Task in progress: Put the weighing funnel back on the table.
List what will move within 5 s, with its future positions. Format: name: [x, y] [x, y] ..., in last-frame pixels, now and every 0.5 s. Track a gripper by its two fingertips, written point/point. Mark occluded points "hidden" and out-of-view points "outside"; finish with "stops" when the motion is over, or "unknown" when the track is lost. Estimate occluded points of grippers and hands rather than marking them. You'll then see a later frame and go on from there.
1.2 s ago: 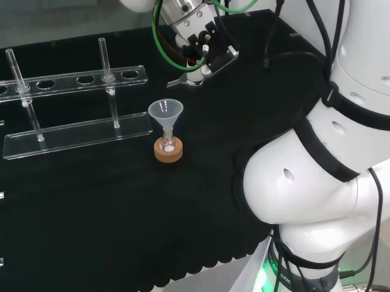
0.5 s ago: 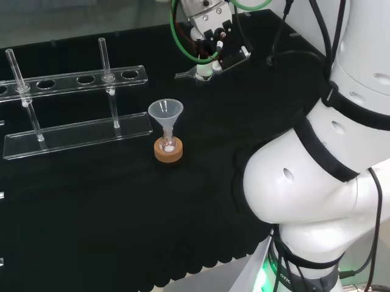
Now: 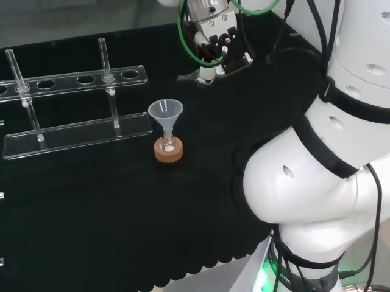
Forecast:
clear glass weighing funnel: [196, 77] [204, 72] [202, 80] [193, 95] [191, 101] [189, 106] [190, 108] [191, 110] [192, 112] stops
robot gripper: [205, 82]/[204, 74] [212, 78]/[210, 69] [210, 86]/[208, 77] [201, 100]/[200, 92] [198, 106]/[197, 98] [196, 111]/[195, 103] [196, 113]/[195, 105] [197, 114]/[196, 107] [199, 116]/[197, 108] stops

